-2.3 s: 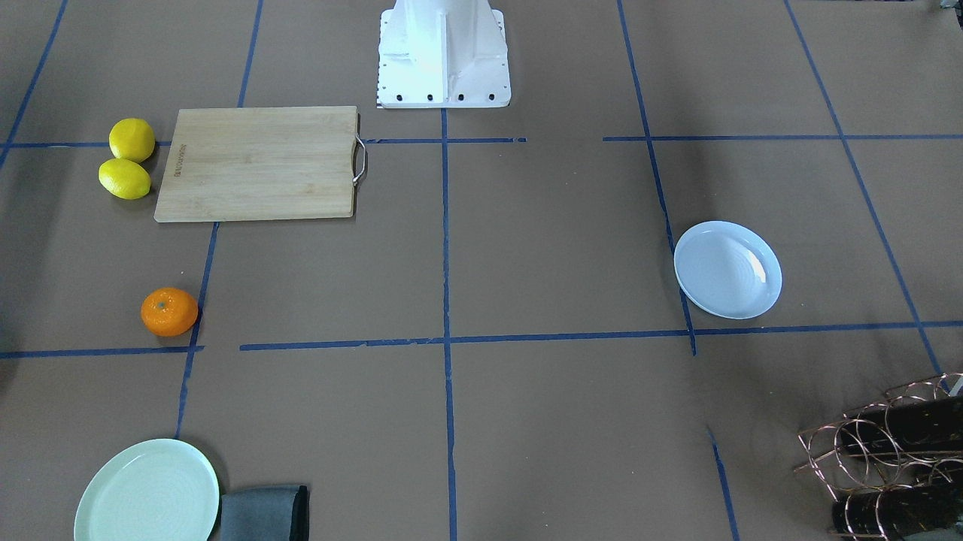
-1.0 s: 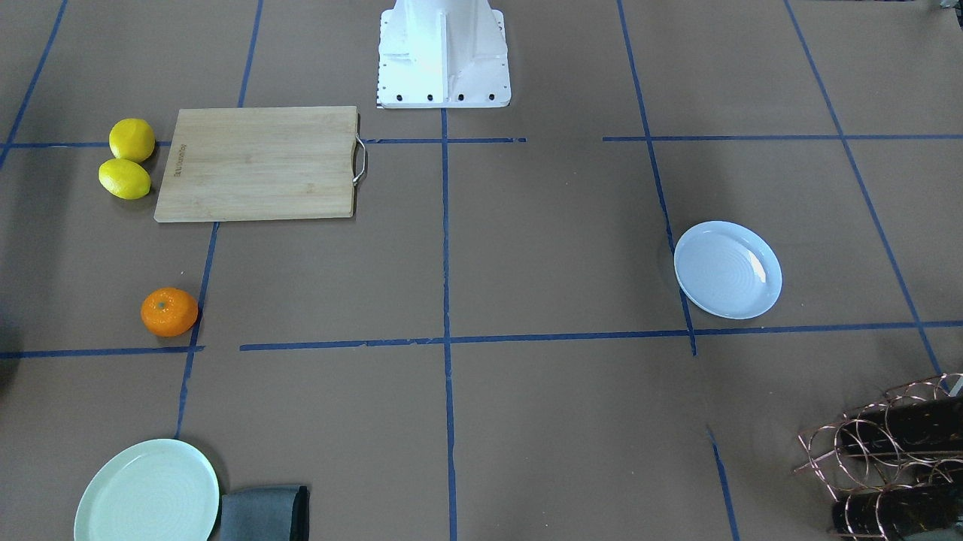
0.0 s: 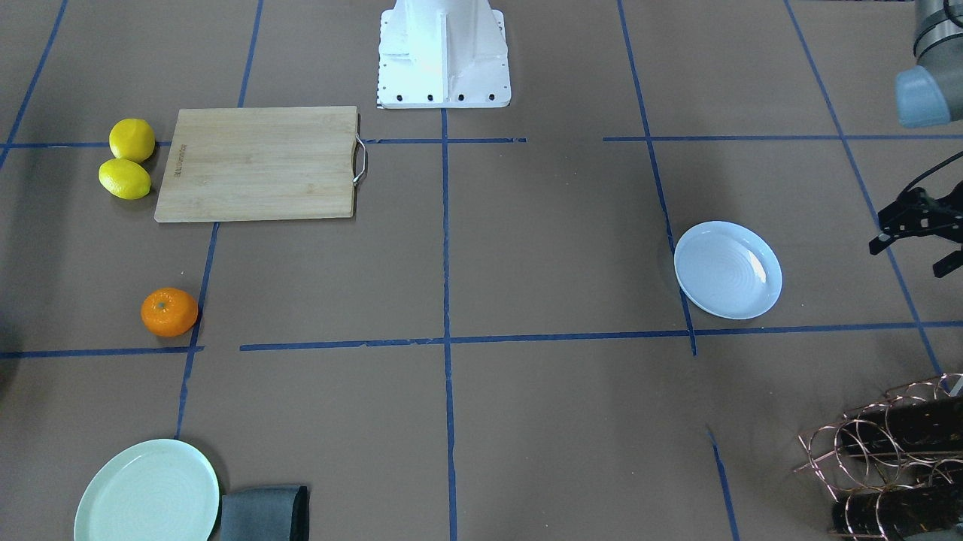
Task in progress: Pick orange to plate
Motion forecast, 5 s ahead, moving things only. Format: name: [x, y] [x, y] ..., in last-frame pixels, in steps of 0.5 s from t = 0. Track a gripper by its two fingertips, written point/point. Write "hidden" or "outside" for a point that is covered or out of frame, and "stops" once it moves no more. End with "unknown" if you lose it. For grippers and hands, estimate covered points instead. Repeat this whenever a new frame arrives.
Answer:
pale blue plate: [727, 269] [727, 269] [727, 269] [727, 269] [727, 269] [722, 266] [713, 261] [666, 256] [605, 252] [515, 265] [440, 276]
robot's left gripper: [905, 272]/[848, 255] [842, 260]/[794, 252] [810, 263]/[765, 258] [802, 270]/[762, 267] [794, 270]/[758, 267] [782, 268]/[754, 266] [764, 265]/[762, 265] [771, 239]/[770, 239] [652, 241]/[651, 241] [503, 236]/[502, 236] [494, 258]/[493, 259]

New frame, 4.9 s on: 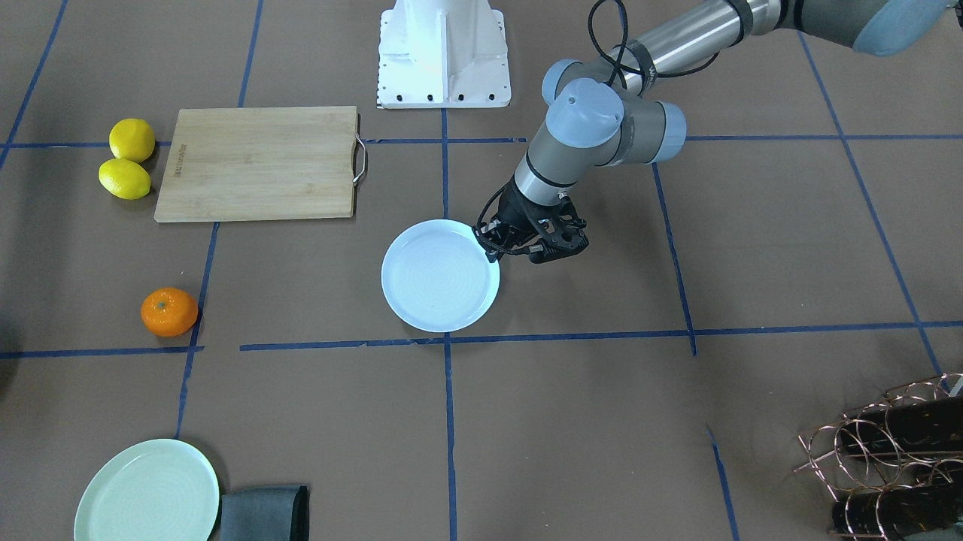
orange: [169, 311] [169, 311] [169, 311] [169, 311] [169, 311] [169, 311] [169, 311] [169, 311] [173, 310] [181, 310] [254, 317]
robot's left gripper: [492, 256]/[491, 256] [506, 264]/[493, 267] [539, 266]/[491, 272] [583, 266]/[528, 264] [603, 264]/[546, 261] [603, 259]/[545, 255] [613, 260]/[555, 256] [617, 258]/[559, 254] [619, 255]/[561, 250] stops
robot's right gripper: outside outside outside [16, 241]/outside [131, 292]/[71, 293] [172, 318]/[113, 320] [192, 326]/[134, 327] [192, 319]/[136, 321] [202, 314]/[148, 315] [204, 315]/[162, 312] [274, 312]/[229, 311]

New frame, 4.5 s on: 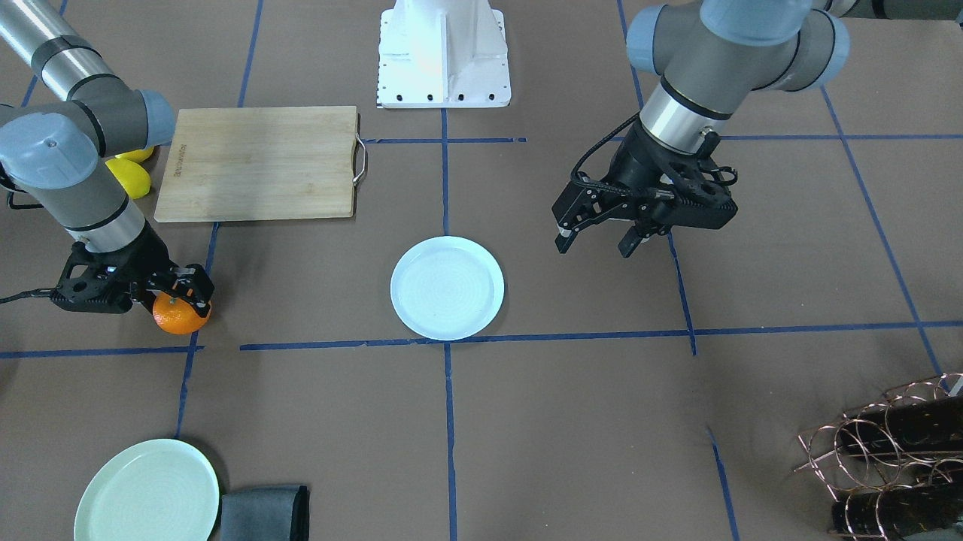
orange: [181, 310] [255, 317] [329, 325] [397, 328] [438, 312] [462, 297] stops
robot's left gripper: [619, 253]/[561, 248] [622, 252]/[564, 247] [652, 260]/[594, 255] [703, 268]/[644, 264] [739, 271]/[678, 266] [748, 273]/[687, 268] [750, 273]/[689, 269] [779, 275]/[717, 275] [786, 275]/[722, 269] [843, 298]/[780, 299] outside/[919, 271]
robot's right gripper: [205, 315]/[162, 312] [274, 312]/[229, 311] [367, 328]/[322, 323] [435, 333]/[390, 327] [466, 311]/[422, 307] [480, 294]/[427, 287] [461, 307]/[405, 298] [360, 332]/[295, 329] [226, 332]/[156, 335] [96, 348]/[19, 358] outside

